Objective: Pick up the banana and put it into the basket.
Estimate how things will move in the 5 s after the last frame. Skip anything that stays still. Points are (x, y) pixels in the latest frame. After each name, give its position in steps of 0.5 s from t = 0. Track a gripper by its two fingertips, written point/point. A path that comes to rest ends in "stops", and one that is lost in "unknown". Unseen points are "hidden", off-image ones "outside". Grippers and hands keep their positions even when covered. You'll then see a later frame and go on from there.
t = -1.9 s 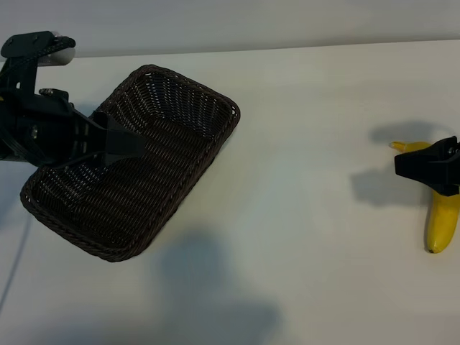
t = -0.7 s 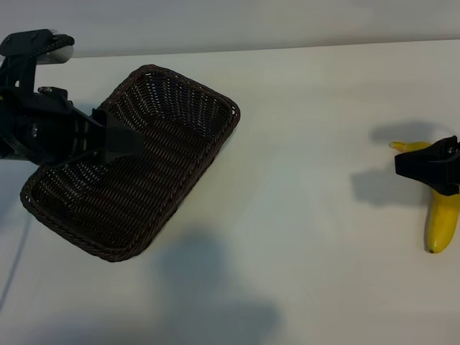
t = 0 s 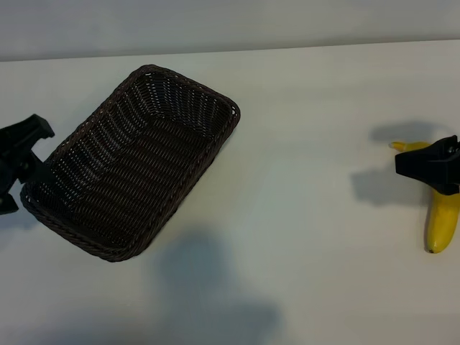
dark brown wicker basket: (131, 162) (131, 162) (131, 162) (131, 162) (134, 159) (140, 154) (162, 139) (207, 136) (235, 150) (248, 154) (250, 155)
robot's left gripper: (11, 201)/(47, 175) (24, 242)/(54, 209) (50, 249)/(77, 217) (67, 242)/(92, 212) (74, 239)/(91, 217) (78, 228)/(85, 220) (86, 188)/(94, 181) (109, 157)/(118, 153) (144, 155)/(151, 153) (160, 161)/(167, 159) (157, 163)/(172, 158)

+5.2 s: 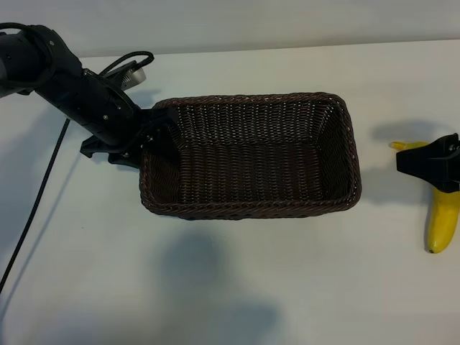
robot's left gripper: (154, 165)/(177, 158) (134, 148)/(161, 141) (29, 133)/(63, 129) outside/(3, 150) outside outside outside outside outside stops
robot's right gripper: (403, 162)/(433, 157) (403, 162)/(433, 157) (403, 162)/(433, 157) (403, 162)/(433, 157) (403, 162)/(433, 157) (403, 162)/(433, 157) (403, 162)/(433, 157) (403, 162)/(433, 157) (405, 146)/(436, 142) (408, 134)/(439, 134) (450, 164)/outside

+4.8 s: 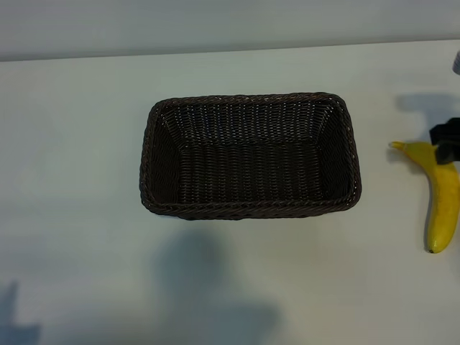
yellow banana: (438, 189) (438, 189) (440, 190) (445, 187) (457, 145) (437, 108) (329, 116) (265, 131) (256, 147) (255, 164) (255, 171)
robot's right gripper: (440, 158)/outside (447, 174)/outside (436, 195)/outside (440, 196)/outside outside (447, 114)/outside (320, 120)/(341, 108) (262, 141)/(269, 117) (249, 154)/(256, 131) (245, 157)/(255, 126) (247, 147)/(269, 119)

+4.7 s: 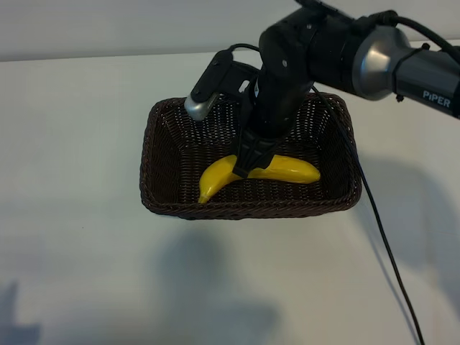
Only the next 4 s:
robot's right gripper: (245, 162)/(261, 130) (254, 119)/(279, 94) (382, 66)/(417, 58) outside outside outside outside outside outside

